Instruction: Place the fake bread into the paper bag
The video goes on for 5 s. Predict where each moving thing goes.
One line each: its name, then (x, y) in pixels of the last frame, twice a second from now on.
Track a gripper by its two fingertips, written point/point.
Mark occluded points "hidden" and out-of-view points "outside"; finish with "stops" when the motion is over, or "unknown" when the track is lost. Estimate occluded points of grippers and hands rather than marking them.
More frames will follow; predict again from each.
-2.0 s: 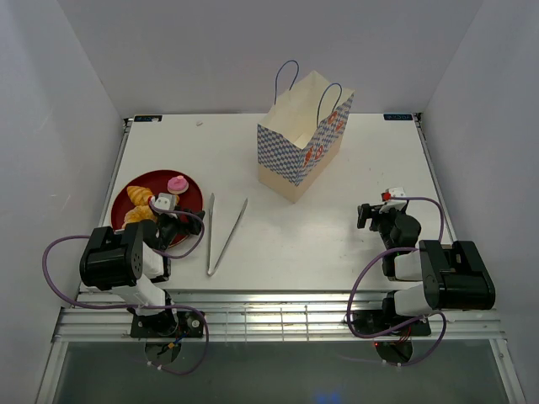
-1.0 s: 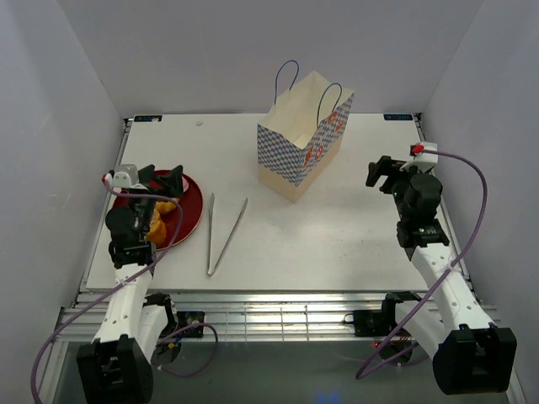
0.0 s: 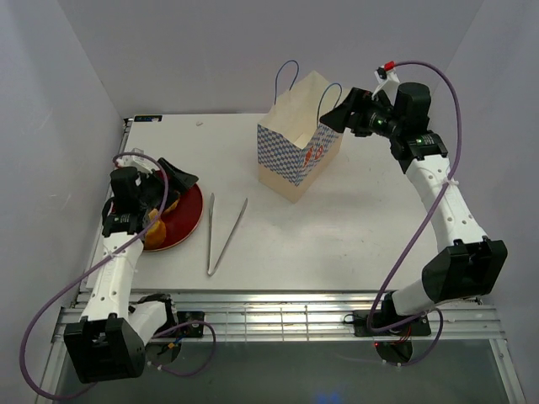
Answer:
metal tongs: (221, 234) (221, 234) (221, 234) (221, 234) (228, 231) (234, 223) (237, 212) (219, 194) (183, 179) (170, 184) (163, 184)
robot's left gripper: (181, 193)/(197, 178) (204, 227)/(229, 219) (206, 241)/(233, 237) (206, 244)/(232, 240) (215, 240)/(237, 237) (227, 231)/(244, 228) (229, 227)/(246, 224) (223, 208)/(240, 204) (173, 187)/(190, 180) (159, 198)/(176, 190) (151, 197)/(169, 192)
robot's right gripper: (322, 118)/(341, 121) (323, 136)/(341, 136) (323, 161)/(341, 159) (324, 164)/(342, 161) (325, 164)/(342, 160) (325, 164)/(343, 160) (326, 166)/(344, 162) (328, 167)/(346, 164) (328, 170)/(346, 166) (326, 166)/(343, 163) (325, 161)/(343, 158)

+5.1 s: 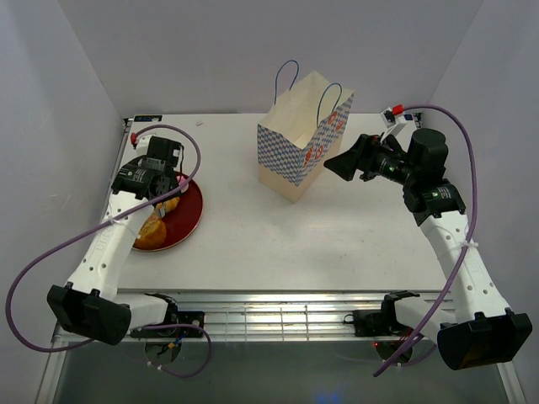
metal tongs: (163, 183) (148, 182) (154, 190) (156, 193) (157, 196) (157, 195) (153, 182) (148, 156) (168, 129) (195, 114) (227, 116)
curved croissant: (163, 203) (163, 203) (163, 203) (163, 203) (163, 203) (163, 203) (165, 182) (170, 149) (200, 114) (234, 99) (268, 104)
robot's left gripper: (148, 198)/(166, 193) (131, 201)/(148, 194) (140, 203)/(155, 197) (144, 204)/(158, 198) (145, 206)/(158, 201) (149, 205)/(156, 202) (148, 189)/(154, 186) (146, 161)/(152, 158) (169, 133)/(174, 130) (193, 121)/(196, 118) (226, 124)/(230, 122)
robot's right gripper: (325, 162)/(342, 158) (322, 165)/(338, 161) (322, 165)/(337, 161) (322, 165)/(338, 161) (322, 165)/(338, 161) (323, 165)/(338, 161) (324, 153)/(341, 150) (326, 109)/(345, 110) (321, 99)/(342, 102) (291, 107)/(315, 106) (293, 101)/(319, 98)

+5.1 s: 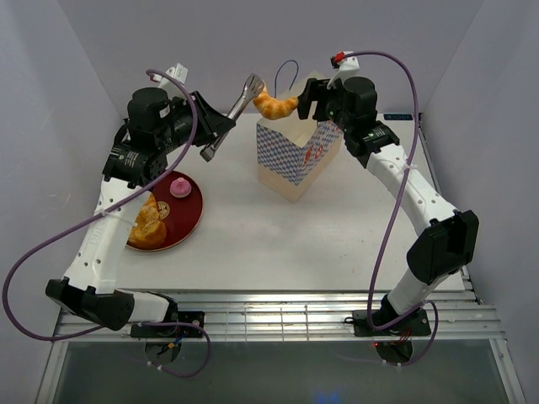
metal tongs: (233, 116) (246, 118) (265, 124) (281, 137) (286, 142) (291, 139) (286, 135) (229, 138) (174, 168) (162, 180) (165, 190)
curved croissant: (275, 105) (281, 109) (294, 117) (310, 128) (311, 137) hidden hidden hidden hidden hidden hidden
checkered paper bag: (303, 139) (303, 144) (301, 160) stops
robot's left gripper: (229, 123)/(233, 122) (245, 125)/(249, 124) (259, 130)/(264, 128) (279, 148)/(284, 147) (284, 151)/(290, 150) (289, 143)/(302, 142) (285, 144)/(298, 143) (224, 146)/(236, 144) (171, 181)/(186, 176) (152, 191)/(157, 187) (161, 196)/(167, 189)
robot's right gripper: (296, 100)/(319, 97) (307, 105)/(309, 105) (308, 122)/(308, 122) (313, 139)/(318, 139) (311, 142)/(321, 141) (311, 144)/(322, 143) (312, 144)/(323, 143) (313, 144)/(325, 143) (312, 147)/(324, 145) (313, 150)/(326, 148) (313, 151)/(326, 149)

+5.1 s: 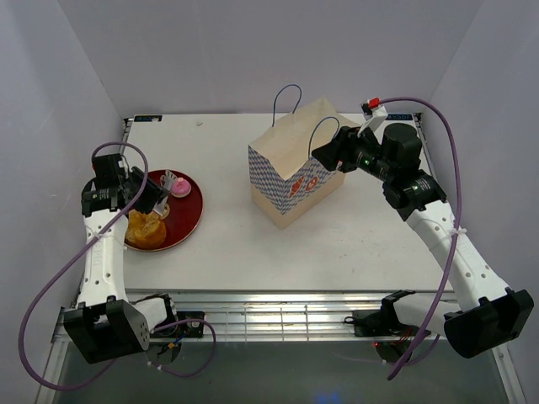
metal tongs: (165, 191) (169, 201) (172, 202) (172, 202) (172, 203) (172, 204) (163, 188) (180, 153) (214, 139) (243, 147) (244, 151)
small pink cake: (180, 188) (180, 188) (180, 188) (180, 188) (181, 187) (183, 186) (174, 163) (202, 117) (249, 101) hidden hidden
robot's left gripper: (163, 200)/(168, 192) (168, 211)/(173, 199) (171, 215)/(176, 201) (172, 217)/(176, 202) (173, 216)/(175, 205) (172, 215)/(173, 205) (161, 197)/(163, 188) (166, 160)/(170, 151) (213, 150)/(219, 145) (242, 162)/(250, 157) (242, 165)/(252, 159)
robot's right gripper: (313, 151)/(326, 149) (314, 151)/(327, 148) (314, 151)/(327, 148) (314, 151)/(327, 148) (313, 153)/(326, 151) (313, 153)/(326, 151) (311, 154)/(330, 150) (316, 160)/(337, 156) (327, 160)/(349, 160) (333, 160)/(356, 161) (333, 158)/(358, 158)

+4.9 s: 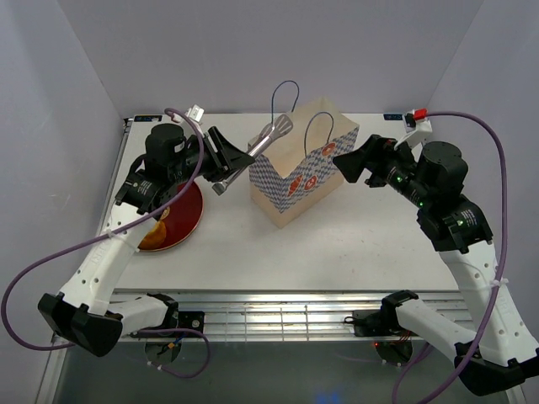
metal tongs: (253, 153) (222, 144) (167, 156) (137, 175) (125, 178) (126, 175) (125, 176) (127, 180) (130, 186) stops
robot's left gripper: (245, 165)/(254, 159) (218, 153)/(231, 147) (158, 171)/(173, 161) (131, 196)/(144, 185) (122, 200)/(135, 190) (125, 192)/(138, 183) (123, 199)/(136, 189) (125, 200)/(139, 190) (131, 203)/(143, 195) (134, 202)/(142, 196) (138, 193)/(143, 189)
robot's right gripper: (335, 158)/(359, 158) (330, 161)/(354, 159) (324, 167)/(347, 163) (316, 182)/(335, 179) (311, 190)/(329, 187) (308, 190)/(326, 187) stops

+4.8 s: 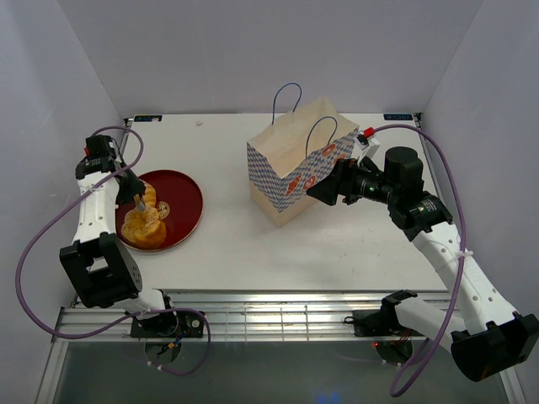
metal tongs: (132, 187) (134, 180) (134, 178) (145, 179) (148, 184) (147, 185) (148, 185) (148, 188) (146, 193) (143, 193) (139, 193)
robot's left gripper: (136, 199)/(143, 193) (139, 190)/(143, 186) (135, 190)/(144, 184) (147, 185)/(153, 178) (151, 186)/(155, 175) (151, 189)/(152, 174) (151, 186)/(151, 170) (154, 192)/(152, 176) (153, 195)/(150, 179) (148, 196)/(145, 180) (141, 196)/(137, 180)

